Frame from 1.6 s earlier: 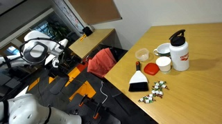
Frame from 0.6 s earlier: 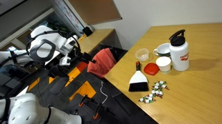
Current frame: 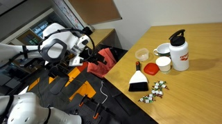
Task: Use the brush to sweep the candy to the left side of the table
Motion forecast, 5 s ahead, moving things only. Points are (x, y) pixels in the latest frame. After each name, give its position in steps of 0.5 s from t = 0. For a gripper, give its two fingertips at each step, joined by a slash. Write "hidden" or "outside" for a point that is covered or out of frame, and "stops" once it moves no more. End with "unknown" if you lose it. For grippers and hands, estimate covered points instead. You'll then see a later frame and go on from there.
gripper: (106, 63)/(99, 64) (113, 61)/(105, 62) (130, 63)/(120, 65) (138, 62)/(127, 64) (138, 61)/(127, 64) (142, 62)/(132, 65) (144, 62)/(134, 64) (143, 62)/(133, 65) (143, 64)/(134, 66) (143, 65)/(137, 67) (142, 66)/(138, 67)

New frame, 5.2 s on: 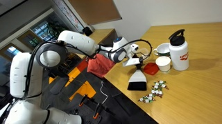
white hand brush with black bristles: (138, 79) (135, 73) (131, 68) (131, 71) (131, 75) (132, 79) (134, 87) (138, 98) (148, 104) (153, 105) (158, 102)
gripper: (141, 65)/(138, 66) (136, 59)/(132, 60) (127, 53)/(123, 55) (122, 52)/(118, 55) (121, 53)/(117, 56) (122, 60)/(118, 63) (121, 63)/(117, 66) (122, 72)/(116, 76) (130, 77)/(125, 81) (132, 78)/(127, 82) (138, 76)/(134, 81)

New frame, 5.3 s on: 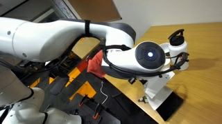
white hand brush with black bristles: (162, 98) (161, 94) (160, 94) (154, 86) (149, 82) (144, 79) (139, 75) (140, 82) (141, 90) (142, 97) (144, 91)
red plastic lid: hidden hidden hidden (151, 69) (151, 67) (150, 66) (149, 64) stops
pile of wrapped candies: (155, 92) (155, 92) (155, 92) (152, 91) (150, 88) (147, 85) (145, 82) (144, 81) stops
gripper: (140, 74)/(136, 78) (140, 72)/(137, 77) (140, 73)/(136, 77) (135, 69)/(132, 73) (130, 64)/(127, 67) (124, 59)/(121, 63) (123, 61)/(121, 64) (122, 65)/(119, 68) (122, 73)/(118, 77) (128, 76)/(124, 79) (131, 70)/(127, 73)

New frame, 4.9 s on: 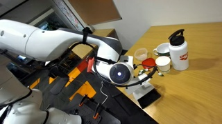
white hand brush with black bristles: (144, 92) (145, 84) (141, 77) (136, 68) (134, 74) (131, 85) (131, 97) (133, 98) (140, 91) (141, 88) (141, 89)
pile of wrapped candies: (144, 80) (143, 78) (142, 77) (141, 75) stops
gripper: (131, 71)/(127, 74) (131, 64)/(128, 68) (127, 61)/(124, 64) (122, 52)/(119, 56) (119, 59)/(116, 62) (118, 66)/(114, 69) (120, 75)/(116, 78) (125, 75)/(120, 78) (129, 69)/(124, 71) (131, 65)/(127, 68) (131, 69)/(127, 71)

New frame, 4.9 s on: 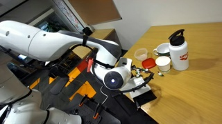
white hand brush with black bristles: (140, 92) (144, 81) (144, 72) (140, 82) (139, 83) (135, 88) (136, 90) (138, 91) (140, 92) (143, 92) (145, 90)
gripper: (131, 70)/(126, 72) (132, 61)/(128, 64) (131, 53)/(127, 56) (128, 63)/(124, 66) (127, 61)/(123, 65) (122, 69)/(118, 72) (123, 73)/(118, 76) (125, 70)/(121, 73) (128, 69)/(123, 71) (132, 71)/(127, 74) (134, 67)/(130, 70)

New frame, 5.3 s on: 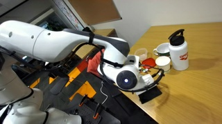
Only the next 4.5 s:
white hand brush with black bristles: (146, 89) (144, 84) (141, 74) (137, 66) (134, 67) (136, 74) (146, 93) (159, 109) (170, 114) (175, 113)
gripper: (134, 67)/(130, 70) (133, 64)/(129, 66) (129, 55)/(126, 58) (125, 50)/(122, 53) (120, 50)/(117, 53) (120, 57)/(116, 61) (129, 72)/(125, 76) (143, 85)/(138, 88) (152, 89)/(148, 93) (158, 87)/(152, 92)

